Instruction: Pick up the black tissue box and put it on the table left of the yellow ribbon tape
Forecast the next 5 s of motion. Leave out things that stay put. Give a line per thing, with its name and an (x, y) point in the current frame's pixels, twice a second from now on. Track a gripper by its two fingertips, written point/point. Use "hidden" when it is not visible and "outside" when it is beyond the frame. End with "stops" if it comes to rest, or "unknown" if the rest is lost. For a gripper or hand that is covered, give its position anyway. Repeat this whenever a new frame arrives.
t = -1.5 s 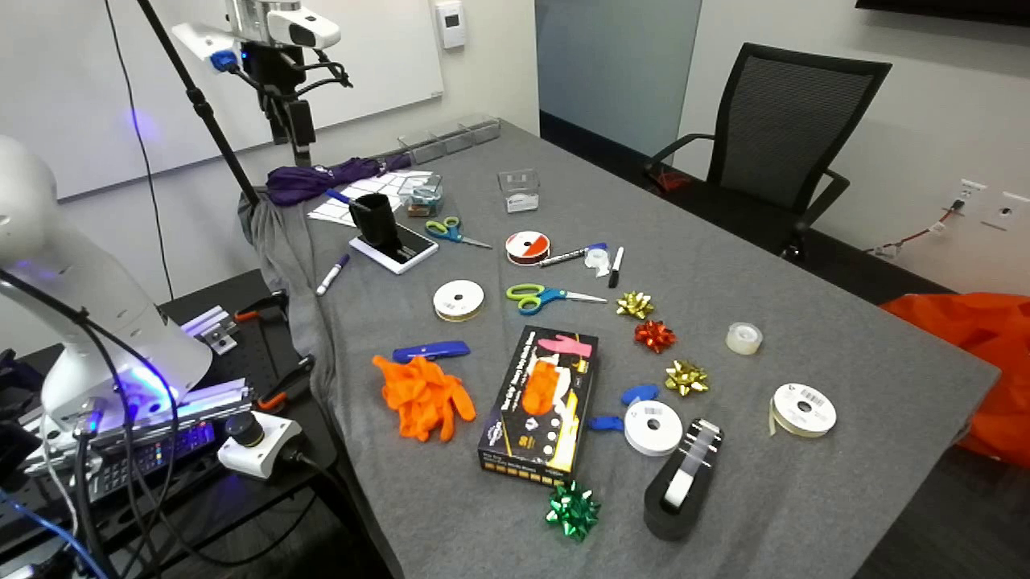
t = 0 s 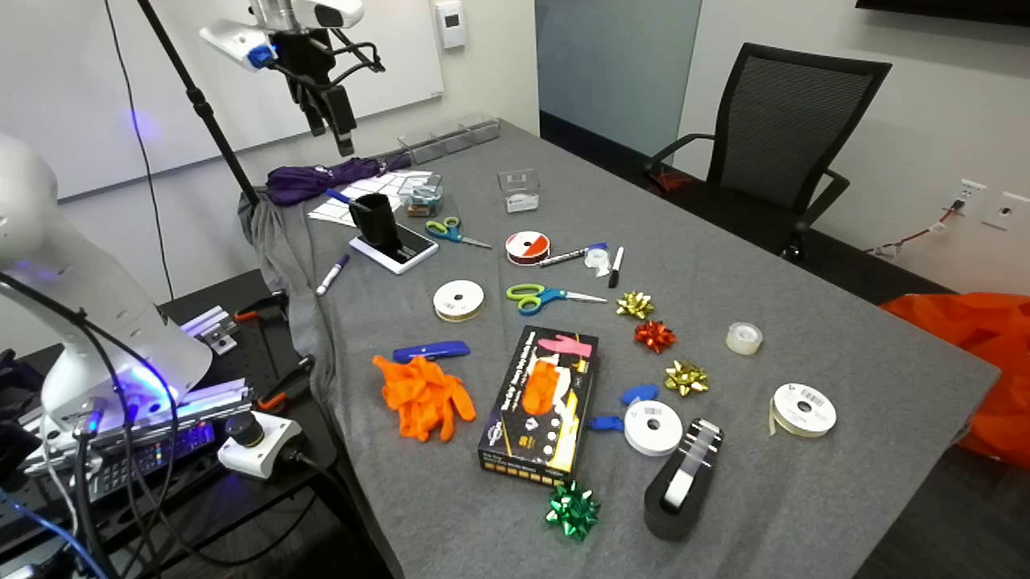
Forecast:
gripper: (348, 152)/(321, 134) (411, 168)/(379, 157) (474, 183)/(435, 177) (497, 198)/(452, 195) (502, 210)/(456, 203) (528, 263)/(480, 254) (539, 314)/(489, 304) (551, 348)/(498, 337) (553, 367)/(502, 359) (548, 373)/(496, 366) (548, 374)/(516, 371)

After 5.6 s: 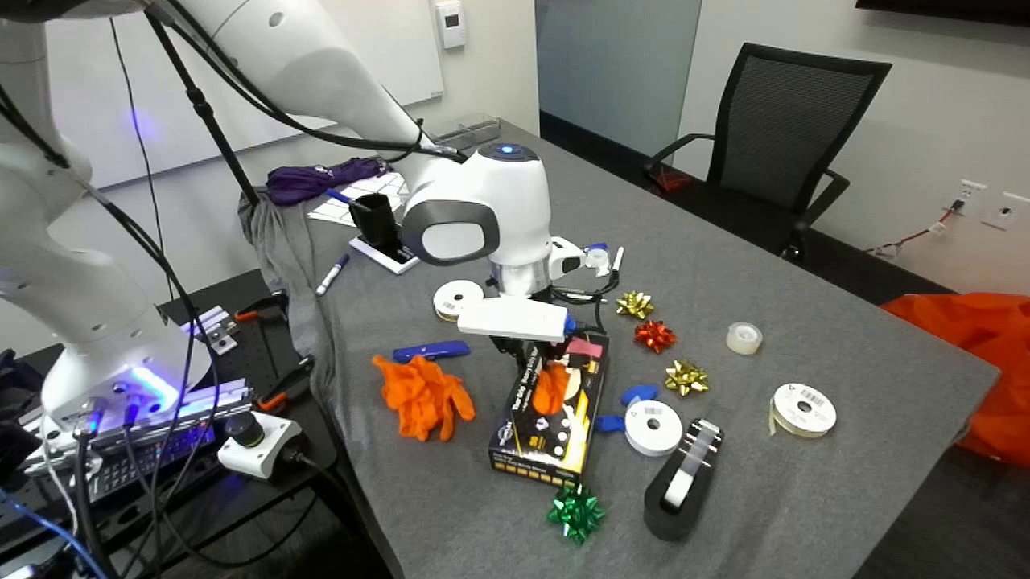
black glove box: (550, 405) (541, 367) (532, 329) (517, 297) (480, 291) (445, 298) (435, 283) (425, 269) (416, 257) (413, 264) (410, 272)
gripper: (546, 373)/(524, 371) (547, 349)/(527, 346) (538, 304)/(519, 301) (519, 260)/(503, 256) (484, 261)/(471, 254) (452, 270)/(440, 261) (441, 241)/(430, 233) (425, 222)/(415, 215) (422, 231)/(412, 224) (421, 235)/(412, 228) (418, 248)/(408, 242)

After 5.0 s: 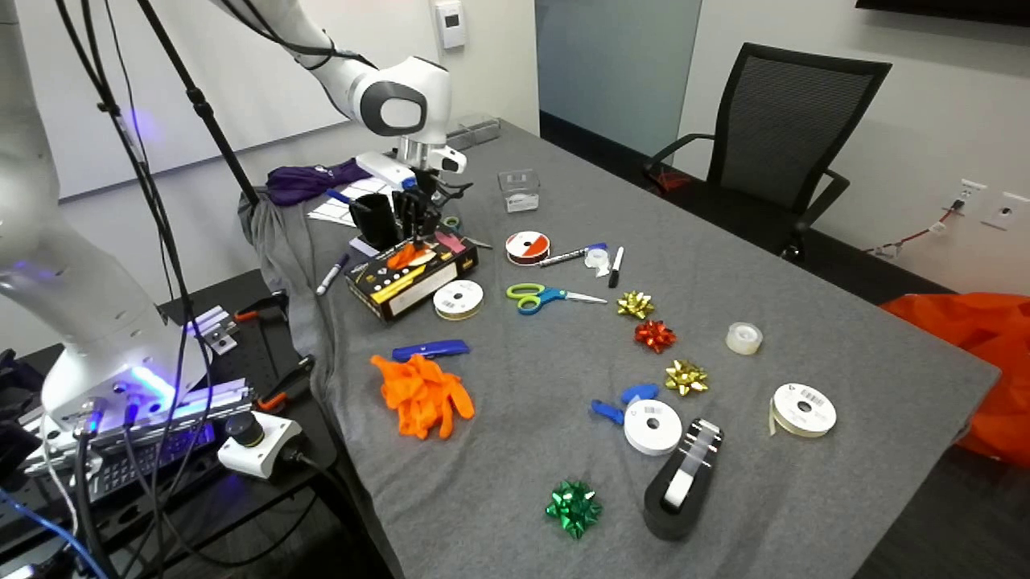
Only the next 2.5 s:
black glove box: (410, 272) (411, 272) (419, 278) (431, 288) stops
gripper: (418, 248)/(408, 242) (416, 245)/(405, 238) (425, 252)/(416, 246) (438, 261)/(430, 256) (429, 257)/(429, 257) (429, 254)/(429, 254)

